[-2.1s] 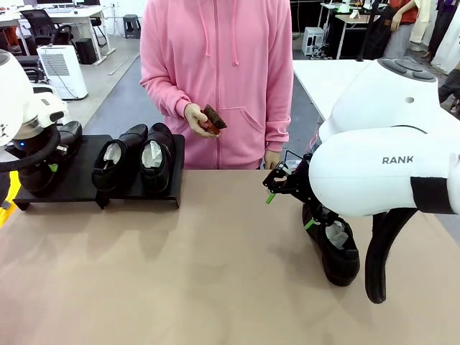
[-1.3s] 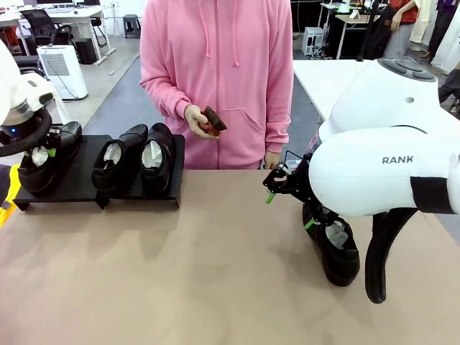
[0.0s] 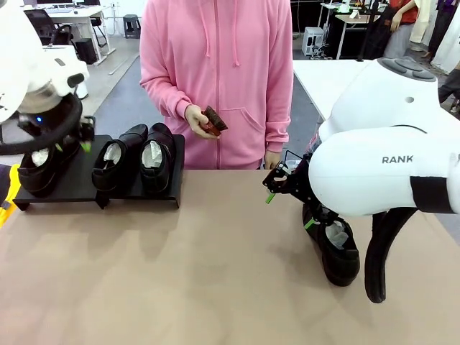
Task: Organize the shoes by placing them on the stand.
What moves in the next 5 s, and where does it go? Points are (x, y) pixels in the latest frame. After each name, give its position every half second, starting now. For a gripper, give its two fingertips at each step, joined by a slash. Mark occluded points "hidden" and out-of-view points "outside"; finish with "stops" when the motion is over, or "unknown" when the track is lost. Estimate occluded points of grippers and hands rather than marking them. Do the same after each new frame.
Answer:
black leather shoe: (331, 241) (331, 241) (331, 241) (331, 241) (331, 241) (331, 241) (321, 232) (308, 221) (296, 211) (267, 228) (235, 252)
robot's left gripper: (87, 147)/(64, 146) (111, 197)/(88, 195) (102, 199)/(79, 199) (107, 201)/(84, 200) stops
robot's right gripper: (304, 225)/(270, 201) (304, 225)/(270, 201) (308, 221)/(273, 199) (331, 214)/(293, 208) (336, 233)/(299, 234) (335, 250)/(299, 251) (326, 246)/(307, 246) (322, 244)/(320, 244) (299, 213)/(297, 213) (230, 240)/(228, 240) (214, 260)/(209, 259)

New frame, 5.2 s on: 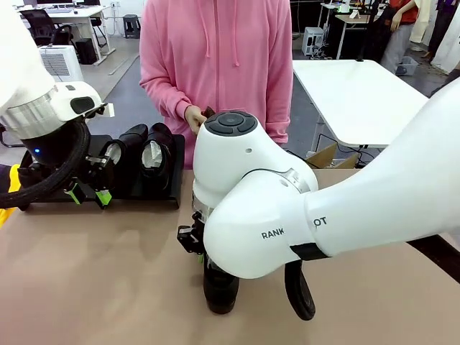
black leather shoe: (222, 262) (222, 262) (222, 262) (222, 262) (222, 262) (222, 262) (222, 262) (224, 260) (226, 259) (229, 257) (158, 197)
robot's left gripper: (106, 201)/(83, 200) (106, 201)/(83, 200) (106, 201)/(83, 200) (106, 201)/(83, 200) (164, 245)/(142, 240) (208, 248)/(184, 249) (215, 256)/(192, 258) (219, 272)/(200, 273) (212, 273)/(210, 273) (215, 265)/(213, 265) (154, 195)/(152, 195)
robot's right gripper: (215, 261)/(202, 259) (222, 243)/(188, 236) (228, 246)/(188, 239) (229, 246)/(188, 239) (287, 208)/(247, 192) (343, 203)/(305, 181) (329, 202)/(291, 181) stops

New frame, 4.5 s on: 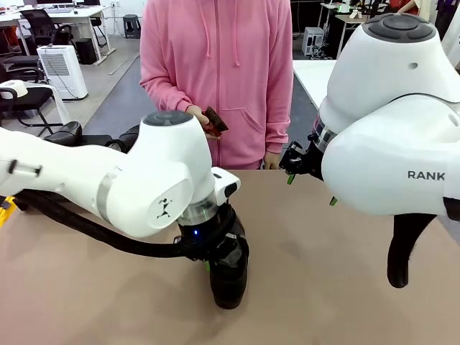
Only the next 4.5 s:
black leather shoe: (229, 257) (158, 197) (96, 147) (70, 141) (70, 140) (70, 139) (76, 146) (82, 152) stops
robot's left gripper: (215, 265)/(213, 265) (154, 195)/(152, 195) (75, 157)/(73, 157) (45, 150)/(43, 150) (43, 142)/(41, 142) (53, 150)/(51, 150) (66, 158)/(64, 158) (72, 162)/(68, 162) (77, 154)/(59, 154) (73, 146)/(53, 147)

